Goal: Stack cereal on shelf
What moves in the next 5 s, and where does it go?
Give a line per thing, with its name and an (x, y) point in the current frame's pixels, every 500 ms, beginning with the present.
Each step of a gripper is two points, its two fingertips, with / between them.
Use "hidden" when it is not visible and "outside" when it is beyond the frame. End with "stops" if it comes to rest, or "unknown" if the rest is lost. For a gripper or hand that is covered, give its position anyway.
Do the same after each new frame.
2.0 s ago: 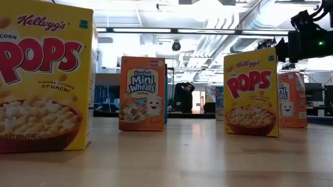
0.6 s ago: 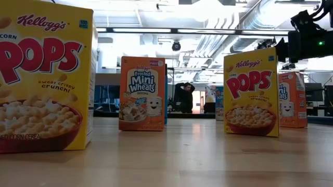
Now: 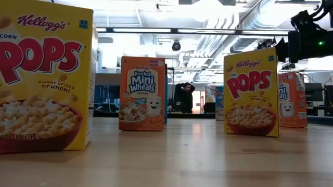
robot's left gripper: (90, 48)/(90, 48) (92, 36)/(92, 35) (97, 43)/(97, 40) (57, 63)/(65, 57) (34, 65)/(46, 60) (29, 73)/(42, 70) (33, 72)/(40, 70) (70, 30)/(70, 25) (102, 36)/(101, 34) (100, 44)/(99, 43) (100, 45)/(99, 45)

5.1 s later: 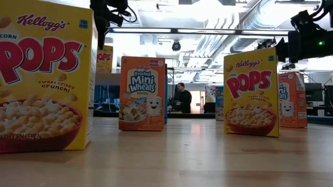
robot's left gripper: (100, 45)/(99, 45) (98, 24)/(98, 22) (94, 59)/(94, 59) (96, 66)/(96, 66) (103, 67)/(103, 67) (108, 70)/(108, 70) (100, 68)/(100, 68) (98, 69)/(99, 69) (102, 68)/(102, 68) (104, 66)/(104, 66) (109, 61)/(109, 61)

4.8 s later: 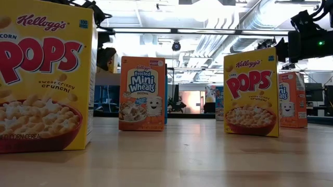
blue Rice Krispies box: (226, 103) (226, 103) (226, 103) (226, 103) (226, 103) (226, 103) (226, 103) (226, 103) (226, 103) (222, 93) (208, 71)
robot's left gripper: (106, 65)/(106, 65) (114, 51)/(114, 51) (114, 40)/(114, 40) (112, 32)/(112, 32) (112, 32)/(112, 32) (112, 33)/(112, 32) (112, 37)/(112, 36) (111, 40)/(111, 40) stops
robot's right gripper: (255, 55)/(255, 55) (255, 55)/(255, 55) (255, 55)/(255, 55) (255, 50)/(255, 50) (260, 9)/(260, 9) (229, 39)/(231, 39) (218, 64)/(223, 65) (221, 88)/(224, 88) (224, 93)/(226, 93) (225, 92)/(226, 92) (213, 59)/(214, 61)

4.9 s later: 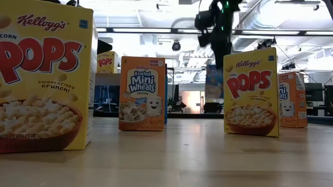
blue Rice Krispies box: (216, 82) (175, 28) (165, 43) (158, 56) (153, 59) (147, 59) (141, 60) (134, 60) (130, 61) (127, 61) (125, 62)
robot's left gripper: (111, 42)/(111, 42) (111, 42)/(111, 42) (111, 43)/(111, 43) (111, 44)/(111, 44) (111, 44)/(111, 44) (111, 47)/(111, 47) (111, 50)/(111, 50) (114, 48)/(114, 48) (126, 57)/(126, 57) (128, 62)/(128, 62) (126, 65)/(126, 65)
robot's right gripper: (217, 69)/(218, 70) (181, 19)/(182, 22) (162, 38)/(164, 41) (162, 50)/(164, 52) (157, 47)/(161, 49) (159, 49)/(161, 49) (150, 62)/(150, 63) (141, 64)/(141, 64) (139, 59)/(139, 59) (135, 62)/(135, 62) (135, 64)/(135, 64)

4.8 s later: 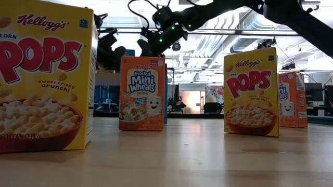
orange Mini Wheats box: (142, 94) (142, 94) (142, 94) (142, 94) (142, 94) (142, 94) (142, 94) (141, 93) (138, 91) (132, 41) (143, 43)
robot's left gripper: (126, 65)/(126, 65) (125, 65)/(125, 65) (124, 65)/(124, 65) (123, 65)/(123, 65) (125, 51)/(125, 51) (119, 41)/(119, 41) stops
robot's right gripper: (135, 64)/(135, 64) (135, 64)/(135, 64) (135, 64)/(135, 64) (134, 64)/(134, 64) (134, 56)/(134, 56) (135, 41)/(135, 41) (145, 35)/(148, 48) (140, 65)/(146, 75) (142, 72)/(145, 77) (135, 21)/(137, 28) (155, 40)/(157, 41)

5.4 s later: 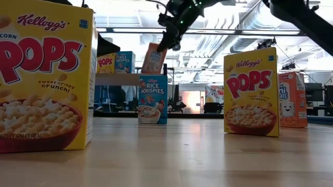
orange Mini Wheats box: (154, 59) (152, 59) (150, 60) (148, 61) (146, 61) (143, 62) stops
robot's left gripper: (119, 44)/(119, 44) (119, 44)/(119, 44) (119, 44)/(119, 44) (119, 44)/(119, 44) (119, 46)/(119, 46) (122, 53)/(122, 53) (122, 53)/(122, 53) (122, 53)/(122, 53) (122, 55)/(122, 54) (122, 56)/(121, 52) (122, 56)/(121, 51)
robot's right gripper: (157, 51)/(158, 53) (154, 55)/(156, 56) (155, 45)/(158, 45) (161, 59)/(161, 59) (152, 65)/(152, 65) (154, 64)/(154, 64) (159, 54)/(159, 54) (158, 47)/(158, 47) (166, 52)/(167, 57) (159, 73)/(164, 75) (156, 85)/(161, 87)

